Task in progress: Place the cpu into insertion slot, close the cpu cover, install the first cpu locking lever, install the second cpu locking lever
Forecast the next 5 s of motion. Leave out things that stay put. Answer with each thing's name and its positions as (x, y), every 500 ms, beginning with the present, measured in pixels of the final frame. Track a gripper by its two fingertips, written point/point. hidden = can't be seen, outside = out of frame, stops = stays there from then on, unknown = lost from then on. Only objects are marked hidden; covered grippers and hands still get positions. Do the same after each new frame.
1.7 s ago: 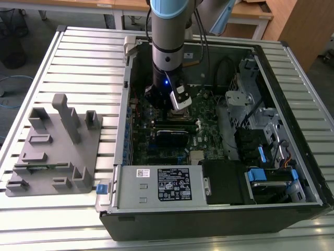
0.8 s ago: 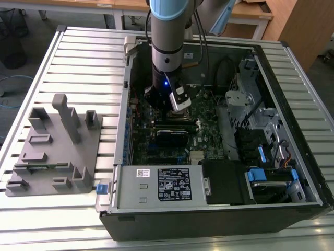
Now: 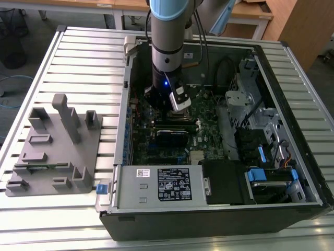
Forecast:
black robot gripper: (163, 121)/(165, 121) (163, 120)/(166, 120) (163, 119)/(166, 119) (164, 118)/(166, 118) (164, 117)/(166, 117) (166, 116)/(168, 116) (168, 115)/(170, 115) (170, 114)/(172, 114) (172, 113)/(174, 113) (175, 112)/(177, 112) (175, 111)/(178, 111)

